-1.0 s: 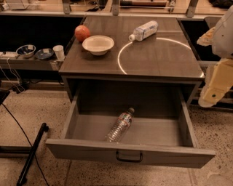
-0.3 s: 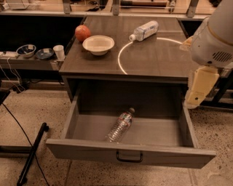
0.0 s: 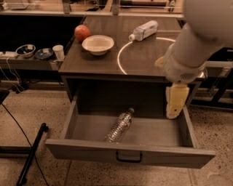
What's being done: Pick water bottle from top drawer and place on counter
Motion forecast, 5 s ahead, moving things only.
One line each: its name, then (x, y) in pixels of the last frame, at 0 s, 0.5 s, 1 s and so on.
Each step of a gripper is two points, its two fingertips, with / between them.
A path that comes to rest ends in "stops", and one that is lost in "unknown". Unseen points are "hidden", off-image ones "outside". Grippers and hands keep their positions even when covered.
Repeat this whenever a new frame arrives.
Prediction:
clear plastic water bottle: (121, 126) (121, 126) (121, 126) (121, 126) (121, 126) (121, 126) (121, 126) (121, 126) (119, 126) (126, 121) (140, 109)
robot gripper with yellow fingers: (155, 64)/(170, 117) (148, 69)/(169, 120) (137, 76)/(162, 121) (119, 96)/(154, 130) (114, 104)/(151, 132) (111, 110)/(146, 134) (109, 120)/(138, 136) (112, 123)/(131, 134) (112, 123)/(126, 131) (118, 118)/(132, 127) (130, 105)/(144, 116)

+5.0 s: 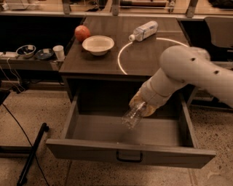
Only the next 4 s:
clear plastic water bottle: (140, 109) (154, 79) (158, 66) (161, 63) (161, 62) (160, 61) (158, 60) (156, 58) (151, 57)
robot gripper with yellow fingers: (130, 105)/(144, 116) (145, 74)/(158, 87) (150, 61)/(161, 75) (154, 57)/(163, 71) (155, 56)/(163, 70) (154, 55)/(162, 70) (152, 53)/(161, 68) (149, 50)/(163, 68) (146, 44)/(171, 71)

